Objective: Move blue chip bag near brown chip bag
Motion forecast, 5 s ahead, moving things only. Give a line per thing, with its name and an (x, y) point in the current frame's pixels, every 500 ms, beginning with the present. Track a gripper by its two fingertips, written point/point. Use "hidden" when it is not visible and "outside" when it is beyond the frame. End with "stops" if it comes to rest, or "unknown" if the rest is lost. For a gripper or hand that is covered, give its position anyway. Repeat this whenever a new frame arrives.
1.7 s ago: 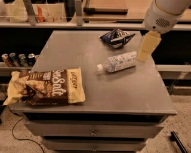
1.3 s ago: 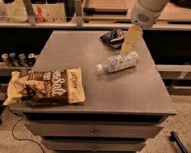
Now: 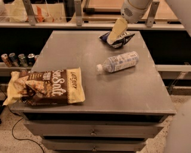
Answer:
blue chip bag: (117, 38) (117, 38) (117, 38) (116, 39) (116, 39) (116, 39) (120, 32) (121, 23) (119, 20) (115, 21) (107, 20)
robot gripper: (110, 42)/(124, 20) (103, 37)/(123, 21) (99, 38)/(122, 25) (103, 46)/(123, 33) (107, 48)/(122, 36) (111, 46)/(120, 38) (115, 39)/(121, 34) (117, 31)/(122, 26) (116, 30)/(120, 25) (113, 31)/(117, 26) (108, 32)/(112, 26)

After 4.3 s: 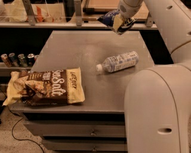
blue chip bag: (117, 22) (110, 20) (102, 23) (93, 27) (85, 30) (63, 36) (43, 43) (37, 48) (40, 50) (43, 52) (46, 54)
robot gripper: (115, 31)/(119, 26) (110, 32)/(113, 26) (103, 35)/(107, 29) (96, 39)/(100, 32) (89, 42)/(92, 35) (71, 48)/(73, 40) (53, 54)/(55, 45) (47, 57)/(49, 48) (49, 59)/(51, 50) (52, 61)/(53, 51) (54, 63)/(55, 53)

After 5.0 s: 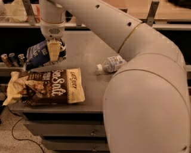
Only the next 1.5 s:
blue chip bag: (46, 54) (48, 57) (50, 61) (50, 62)
robot gripper: (54, 63)/(55, 53) (55, 65)/(56, 52) (57, 67)/(57, 46) (63, 62)/(63, 40)

